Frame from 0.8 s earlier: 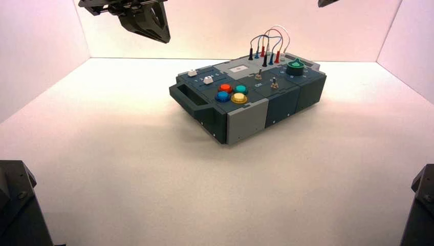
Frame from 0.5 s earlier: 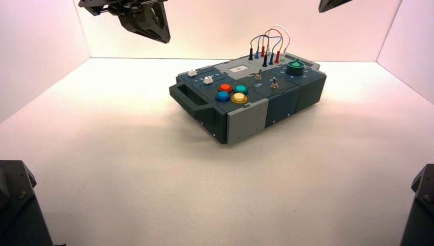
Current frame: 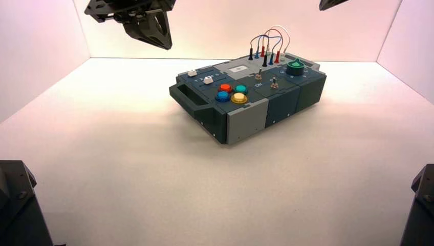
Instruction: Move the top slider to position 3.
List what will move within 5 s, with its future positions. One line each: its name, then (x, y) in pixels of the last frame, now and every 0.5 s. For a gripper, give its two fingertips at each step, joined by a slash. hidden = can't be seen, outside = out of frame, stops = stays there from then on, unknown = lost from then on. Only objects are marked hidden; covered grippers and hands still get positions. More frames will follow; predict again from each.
white slider knob: (193, 73) (193, 73) (193, 73) (193, 73) (194, 72) (198, 71) (200, 71) stops
robot's left gripper: (167, 47)/(167, 47) (174, 55)/(174, 55) (185, 65)/(185, 65) (186, 72)/(186, 72) (189, 73)/(189, 73) (193, 72)/(193, 72) (195, 72)/(195, 72) (195, 71)/(195, 71) (196, 71)/(196, 71) (188, 69)/(188, 69) (181, 38)/(181, 38)
robot's right gripper: (333, 7)/(334, 7) outside stops

